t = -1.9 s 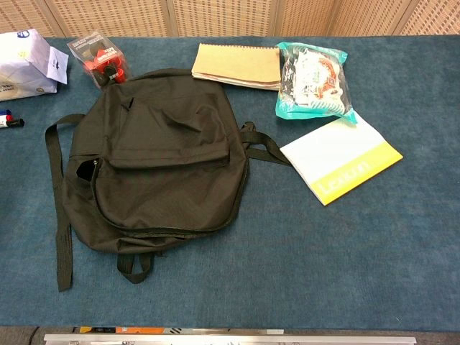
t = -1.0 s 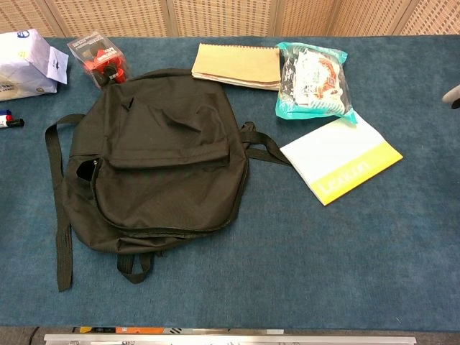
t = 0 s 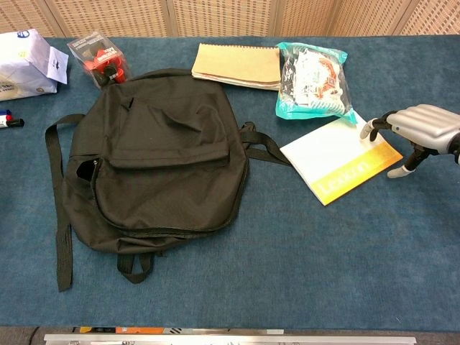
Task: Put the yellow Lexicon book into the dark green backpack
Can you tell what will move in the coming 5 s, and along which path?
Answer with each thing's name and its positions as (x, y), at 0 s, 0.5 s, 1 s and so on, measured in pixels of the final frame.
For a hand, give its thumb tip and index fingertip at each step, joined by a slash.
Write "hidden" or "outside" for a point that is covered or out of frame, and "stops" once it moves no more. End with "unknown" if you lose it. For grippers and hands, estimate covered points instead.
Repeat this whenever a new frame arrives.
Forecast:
yellow and white Lexicon book: (341, 157) (341, 157) (341, 157) (341, 157) (340, 155) (332, 143) (316, 121) (313, 119) (314, 117) (322, 121) (331, 122)
right robot hand: (390, 175)/(362, 136) (388, 173)/(362, 136) (387, 172)/(362, 134) (387, 172)/(362, 136) (385, 170)/(362, 133) (377, 158)/(357, 129) (363, 117)/(349, 109) (356, 116)/(346, 110) (354, 114)/(349, 105) (360, 129)/(356, 120) (364, 132)/(362, 124)

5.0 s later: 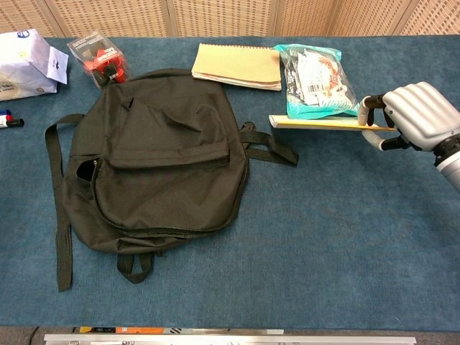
yellow and white Lexicon book: (331, 122) (341, 115) (359, 92) (379, 64) (391, 56) (396, 56) (403, 55) (405, 45) (365, 73) (297, 118) (212, 154)
left robot hand: outside (8, 151)/(33, 86) (45, 167)/(82, 110) (75, 190)/(123, 142) (92, 216)/(143, 176) (107, 226)/(155, 185) (137, 219)/(185, 178) (158, 196)/(157, 185) (173, 154)/(170, 128) (179, 117)/(174, 90) (179, 96)/(173, 69)
right robot hand: (364, 132)/(362, 124) (381, 112)/(379, 101) (404, 86)/(399, 75) (431, 57)/(426, 46) (451, 49)/(447, 36) (457, 49)/(454, 36) (459, 48)/(459, 34) (459, 38)/(459, 23) (453, 65)/(445, 50) (385, 103)/(375, 89) (286, 138)/(277, 125)

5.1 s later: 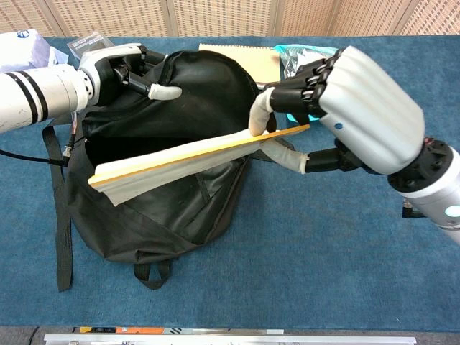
yellow and white Lexicon book: (195, 161) (156, 171) (158, 164) (168, 164) (180, 166) (175, 158) (168, 150) (170, 153) (172, 156) (172, 156) hidden
dark green backpack: (160, 155) (159, 151) (158, 149) (157, 149) (157, 148) (157, 148) (157, 148) (156, 149) (157, 158) (159, 164) (162, 165)
left robot hand: (179, 92)/(172, 66) (171, 87)/(165, 62) (160, 83)/(155, 59) (150, 84)/(147, 60) (146, 85)/(143, 60) (144, 85)/(140, 60) (141, 84)/(138, 59) (140, 86)/(139, 59) (138, 103)/(153, 72) (124, 120)/(152, 74) (86, 118)/(111, 63)
right robot hand: (264, 144)/(256, 132) (215, 154)/(206, 144) (208, 148)/(199, 140) (213, 167)/(205, 155) (221, 171)/(212, 158) (208, 160)/(195, 149) (199, 154)/(183, 142) (206, 162)/(181, 142) (233, 167)/(204, 140) (286, 146)/(261, 111) (356, 128)/(343, 87)

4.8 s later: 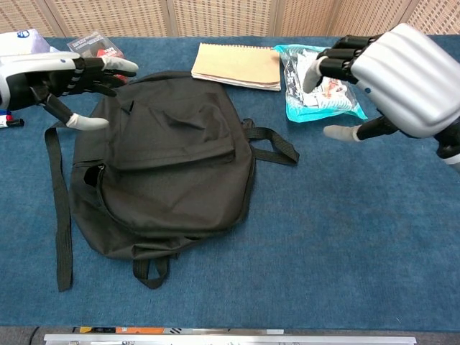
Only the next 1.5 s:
left robot hand: (106, 124)/(136, 68) (54, 110)/(74, 55) outside outside
right robot hand: (326, 131)/(307, 89) (402, 123)/(396, 85) outside outside

